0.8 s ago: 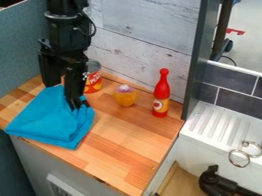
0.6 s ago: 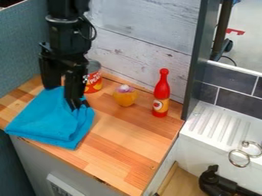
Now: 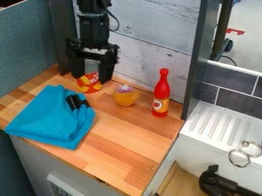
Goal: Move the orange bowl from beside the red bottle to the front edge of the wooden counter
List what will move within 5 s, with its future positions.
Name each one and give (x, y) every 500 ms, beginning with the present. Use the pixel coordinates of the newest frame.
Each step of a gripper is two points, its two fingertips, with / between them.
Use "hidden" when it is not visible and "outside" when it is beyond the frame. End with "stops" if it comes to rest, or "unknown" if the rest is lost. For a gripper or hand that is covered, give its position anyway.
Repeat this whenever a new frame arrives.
orange bowl: (126, 96) (126, 96) (126, 96) (126, 96) (125, 97) (125, 100) (116, 97) (106, 125) (105, 149) (109, 156) (108, 157)
purple and white toy: (125, 90) (125, 90) (125, 90) (125, 90) (125, 91) (124, 94) (115, 91) (108, 119) (109, 142) (112, 150) (110, 151)
black robot gripper: (78, 78)/(104, 83) (93, 87)/(118, 88) (101, 94)/(126, 92) (100, 96)/(124, 95) (106, 100)/(126, 97) (111, 106)/(124, 103) (102, 100)/(111, 99) (91, 126)/(101, 128) (89, 150)/(98, 153) (90, 157)/(105, 161) (87, 157)/(107, 162)

